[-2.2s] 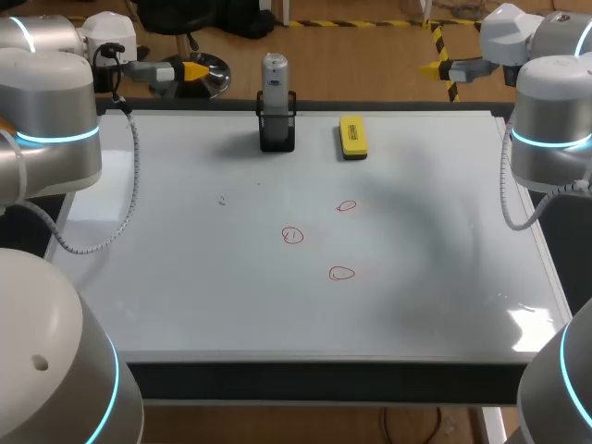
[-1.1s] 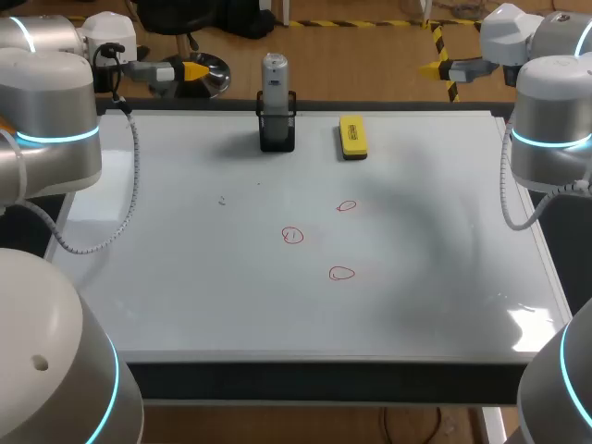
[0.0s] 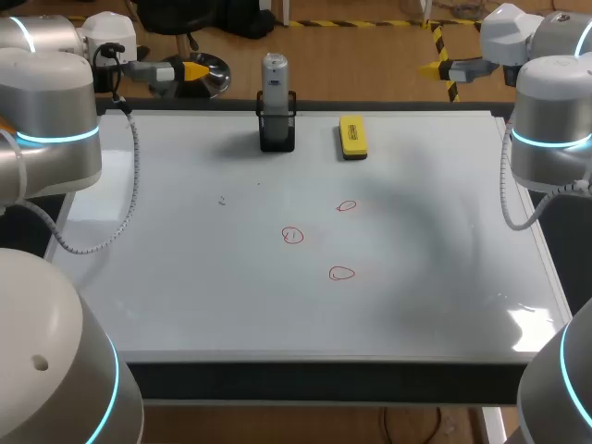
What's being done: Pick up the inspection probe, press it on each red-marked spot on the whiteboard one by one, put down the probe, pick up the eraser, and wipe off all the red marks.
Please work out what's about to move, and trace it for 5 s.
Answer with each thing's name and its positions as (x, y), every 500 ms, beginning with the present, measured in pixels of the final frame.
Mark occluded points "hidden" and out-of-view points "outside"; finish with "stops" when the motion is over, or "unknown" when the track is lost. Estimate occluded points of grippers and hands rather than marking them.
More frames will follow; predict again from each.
robot's left gripper: (174, 59) (174, 59) (186, 60) (208, 67) (230, 71) (247, 78) (264, 81) (279, 88) (291, 92) stops

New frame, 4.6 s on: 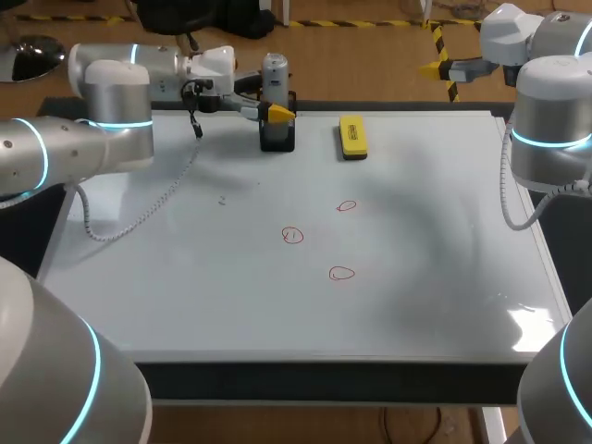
grey inspection probe: (275, 99) (278, 102) (274, 100) (275, 101) (276, 93) (276, 72) (269, 38) (246, 26) (212, 36) (197, 67) (181, 98)
robot's left gripper: (292, 92) (291, 91) (284, 92) (285, 92) (288, 87) (288, 61) (283, 20) outside (225, 14) (200, 48) (192, 80)

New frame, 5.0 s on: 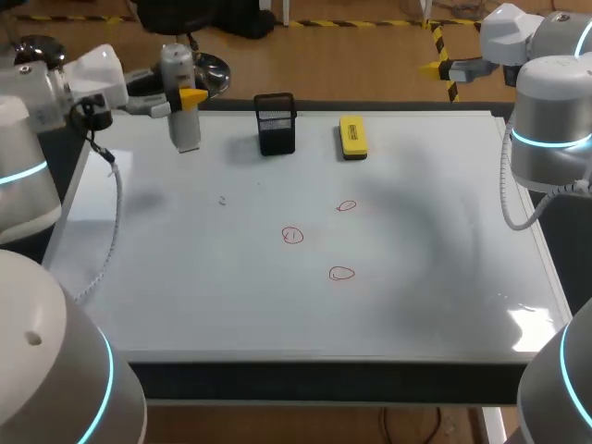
grey inspection probe: (181, 98) (180, 117) (178, 127) stops
robot's left gripper: (192, 80) (190, 100) (187, 112) stops
robot's right gripper: (449, 49) (449, 49) (449, 49) (449, 49) (449, 49) (433, 48) (392, 40) (374, 54) (374, 70) (367, 82) (363, 91)

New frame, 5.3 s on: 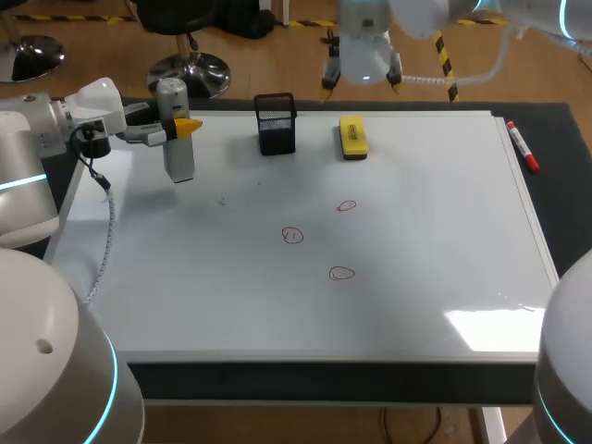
yellow whiteboard eraser: (353, 138) (353, 138) (353, 138) (353, 138) (353, 138) (353, 138) (354, 136) (355, 134) (356, 132) (361, 122) (374, 119)
robot's right gripper: (362, 99) (359, 110) (355, 117) (352, 125) (353, 131) (354, 135) (356, 137) (357, 138) (357, 135) (360, 123) (376, 118)

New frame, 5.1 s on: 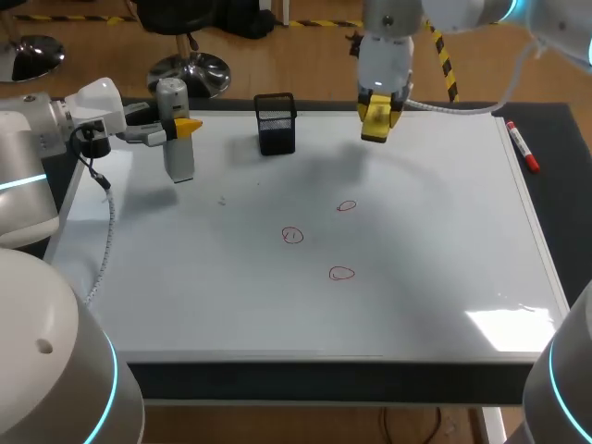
grey inspection probe: (177, 130) (177, 130) (177, 130) (177, 130) (177, 130) (183, 126) (209, 133) (235, 148) (254, 162) (265, 170) (276, 179)
yellow whiteboard eraser: (377, 118) (394, 126) (426, 130) (443, 129) (448, 129) stops
robot's left gripper: (186, 112) (186, 112) (186, 112) (186, 112) (186, 112) (187, 105) (217, 119) (250, 130) (266, 145) (289, 157) (297, 167)
robot's right gripper: (380, 119) (398, 127) (432, 130) (451, 130) stops

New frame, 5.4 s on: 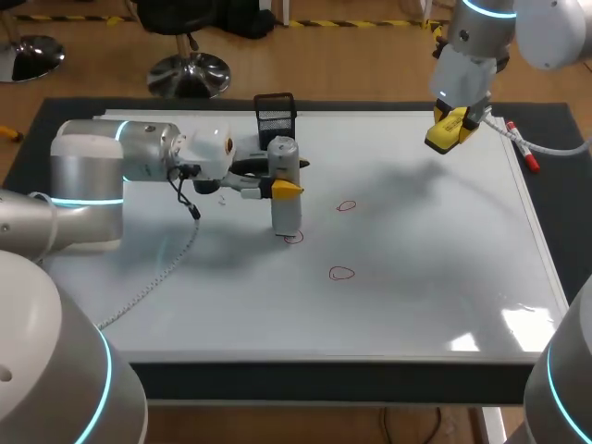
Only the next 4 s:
grey inspection probe: (285, 186) (287, 192) (285, 183) (283, 174) (265, 155) (236, 131) (212, 111) (203, 109) (202, 109)
yellow whiteboard eraser: (449, 130) (449, 130) (449, 130) (449, 130) (449, 130) (449, 130) (449, 130) (449, 130) (428, 132)
robot's left gripper: (298, 173) (300, 180) (301, 181) (300, 171) (279, 137) (241, 103) (223, 95) (212, 93) (212, 93)

